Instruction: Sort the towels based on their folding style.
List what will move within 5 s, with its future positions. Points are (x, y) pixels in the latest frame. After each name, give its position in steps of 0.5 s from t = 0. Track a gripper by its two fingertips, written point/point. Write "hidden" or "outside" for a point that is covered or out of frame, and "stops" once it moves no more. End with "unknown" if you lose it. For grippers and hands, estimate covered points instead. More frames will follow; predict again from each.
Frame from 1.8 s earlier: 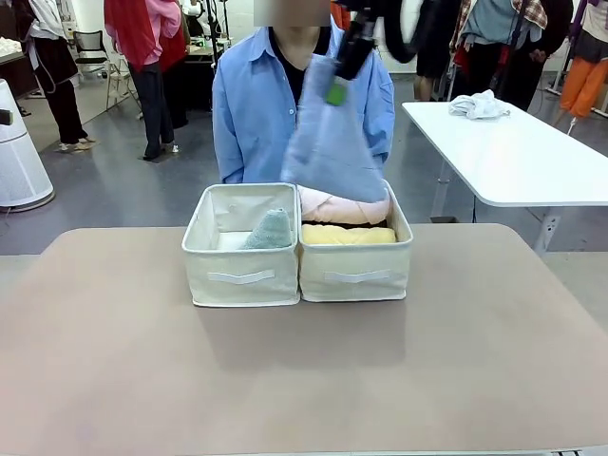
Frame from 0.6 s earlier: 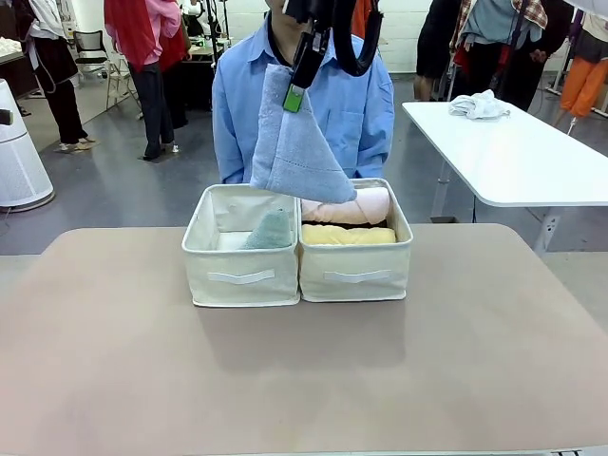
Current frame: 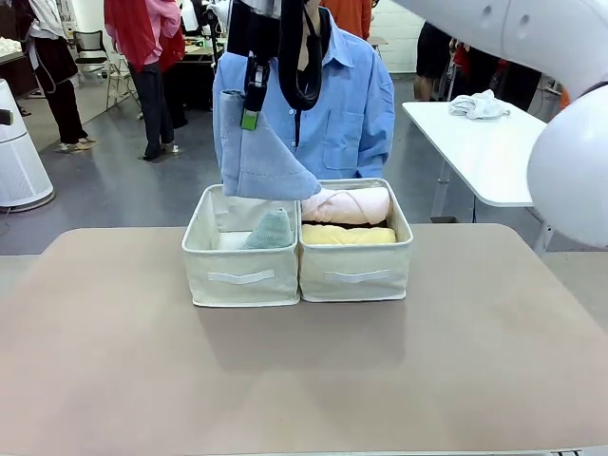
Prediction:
blue triangle-folded towel: (258, 156) (235, 162) (235, 182) (239, 201) (238, 213) (237, 225) (235, 224) (233, 222) (233, 224) stops
robot's right gripper: (247, 124)/(247, 128) (226, 129)/(226, 134) (225, 151)/(225, 155) (233, 175)/(233, 178) (235, 194)/(234, 197) (232, 203)/(232, 206) (226, 199)/(226, 203) (225, 197)/(225, 201) (226, 202)/(226, 205) (226, 210)/(226, 213) (227, 203)/(228, 217)

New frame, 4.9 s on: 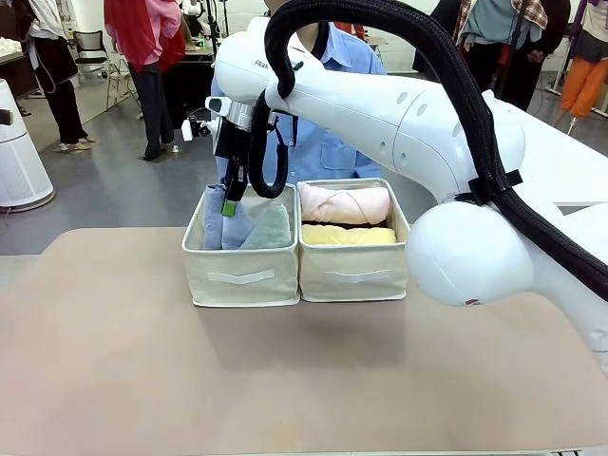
robot's right gripper: (227, 207)/(227, 217) (228, 208)/(229, 220) (228, 203)/(230, 219) (228, 200)/(230, 217) (228, 188)/(229, 206) (234, 178)/(235, 196) (247, 170)/(248, 186) (318, 118)/(313, 131) (397, 108)/(385, 116) (483, 156)/(465, 163) (474, 153)/(460, 174)

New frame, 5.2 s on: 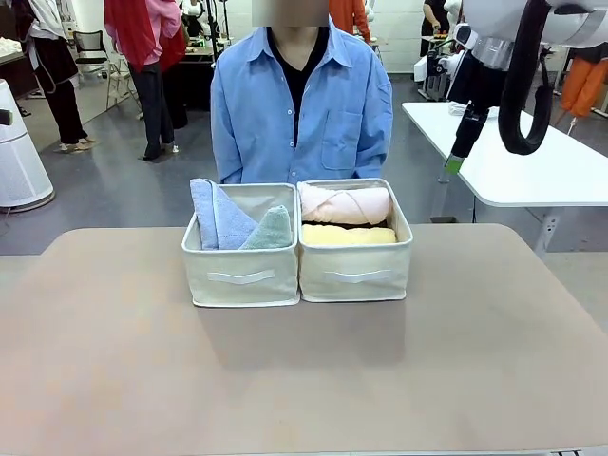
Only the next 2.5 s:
robot's right gripper: (461, 149)/(451, 171) (468, 149)/(457, 170) (484, 131)/(485, 152) (544, 121)/(568, 136) (597, 89)/outside (595, 88)/outside

